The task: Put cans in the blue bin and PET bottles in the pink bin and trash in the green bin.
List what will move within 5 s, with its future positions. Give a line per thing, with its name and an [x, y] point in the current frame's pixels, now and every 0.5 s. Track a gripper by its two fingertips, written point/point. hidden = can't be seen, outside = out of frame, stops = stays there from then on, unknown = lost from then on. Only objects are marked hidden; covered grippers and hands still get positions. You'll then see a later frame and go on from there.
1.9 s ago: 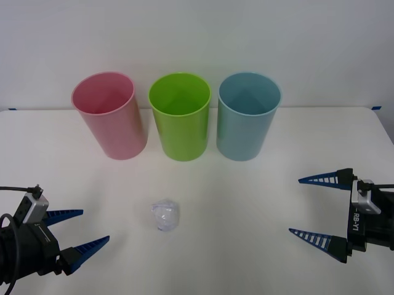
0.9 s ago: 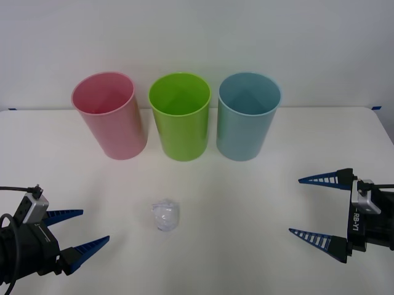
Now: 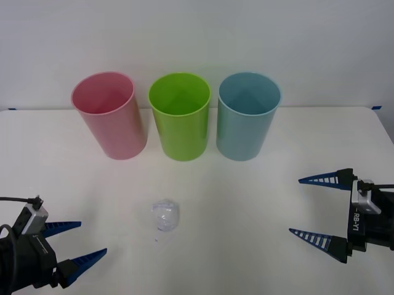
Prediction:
robot's left gripper: [104, 247]/[81, 222] [103, 258]/[80, 232] [121, 252]/[95, 231] [143, 247]/[113, 228] [148, 243]/[119, 223] [158, 239]/[129, 219] [172, 230]/[144, 211] [176, 228]/[148, 208] [178, 227]/[152, 207] [178, 228]/[152, 208] [180, 227]/[155, 209]

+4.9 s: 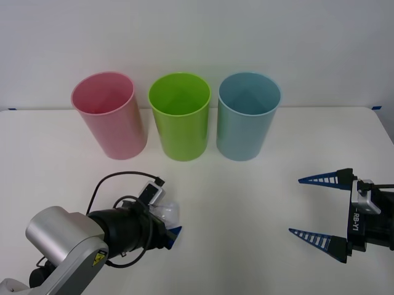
crumpled white paper ball: [166, 215] [166, 215] [166, 212] [167, 213] [168, 211] [162, 194] [153, 171] [153, 129] [149, 74] [151, 47] [164, 39]
robot's left gripper: [179, 228]/[154, 209] [181, 226]/[157, 208] [169, 219]/[164, 215] [169, 222]/[165, 219] [173, 218]/[170, 215] [169, 200]/[165, 197] [164, 178]/[160, 175] [165, 136]/[161, 133] [162, 79]/[157, 77] [166, 54]/[161, 52] [177, 48]/[173, 47]

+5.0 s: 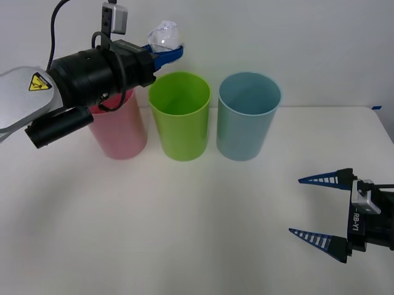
crumpled white paper ball: [164, 39] [167, 58] [160, 66] [163, 70] [166, 73] [169, 77] [169, 79] [175, 79] [180, 80] hidden hidden
robot's left gripper: [177, 48]/[173, 47] [178, 65]/[174, 64] [170, 74]/[166, 72] [168, 83]/[164, 80] [170, 88]/[166, 85] [177, 85]/[173, 83] [176, 88]/[173, 86] [181, 85]/[175, 83] [195, 85]/[169, 73] [197, 81]/[170, 69] [202, 69]/[175, 59]

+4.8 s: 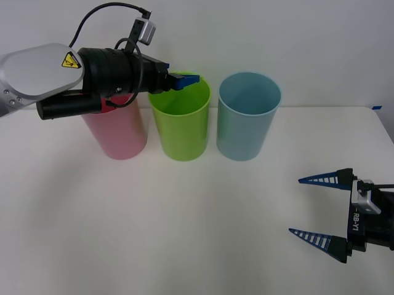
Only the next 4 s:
robot's left gripper: [198, 77]/[171, 66] [209, 59]/[181, 50] [188, 74]/[168, 64] [149, 102]/[136, 88] [115, 148]/[106, 131] [100, 192]/[95, 174] [97, 235]/[93, 211] [100, 262]/[93, 232] [103, 261]/[94, 230]

